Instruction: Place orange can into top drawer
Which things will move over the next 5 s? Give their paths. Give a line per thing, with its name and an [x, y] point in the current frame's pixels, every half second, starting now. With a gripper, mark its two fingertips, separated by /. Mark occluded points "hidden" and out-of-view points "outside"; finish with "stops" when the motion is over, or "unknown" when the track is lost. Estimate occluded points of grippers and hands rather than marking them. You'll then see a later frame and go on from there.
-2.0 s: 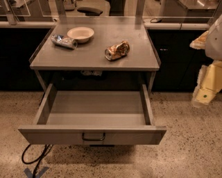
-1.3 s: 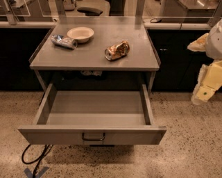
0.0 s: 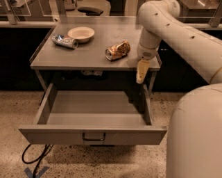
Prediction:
robot gripper with yellow fingers: [139, 82]/[139, 53] [140, 79]/[139, 50] [138, 73]/[137, 45] [135, 66]/[134, 40] [131, 58]/[131, 34] [129, 63]/[128, 39] [126, 67]/[125, 42] [126, 66]/[125, 45] [126, 66]/[125, 48] [126, 65]/[125, 49] [127, 59]/[126, 44]

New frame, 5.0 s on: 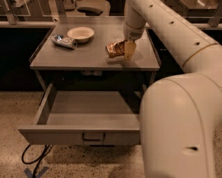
crushed orange can: [118, 49] [126, 33] [134, 18] [132, 28] [133, 50] [134, 64] [134, 67] [120, 87] [115, 96] [113, 99] [113, 103]
robot gripper with yellow fingers: [127, 59]/[126, 44] [133, 48]/[132, 33] [138, 37]/[138, 22] [137, 45]/[136, 30] [137, 65]/[137, 51] [138, 79]/[137, 65] [137, 82]/[137, 68] [123, 102]/[124, 90] [117, 111]/[118, 99] [116, 114]/[117, 102] [115, 117]/[116, 106]

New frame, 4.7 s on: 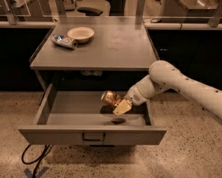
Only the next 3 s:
crushed orange can: [113, 100] [113, 104] [114, 108] [109, 110] [107, 110] stops
robot gripper with yellow fingers: [115, 114]/[116, 103] [116, 118]/[117, 107] [116, 122]/[117, 111] [110, 123]/[112, 112] [108, 123]/[110, 112] stops

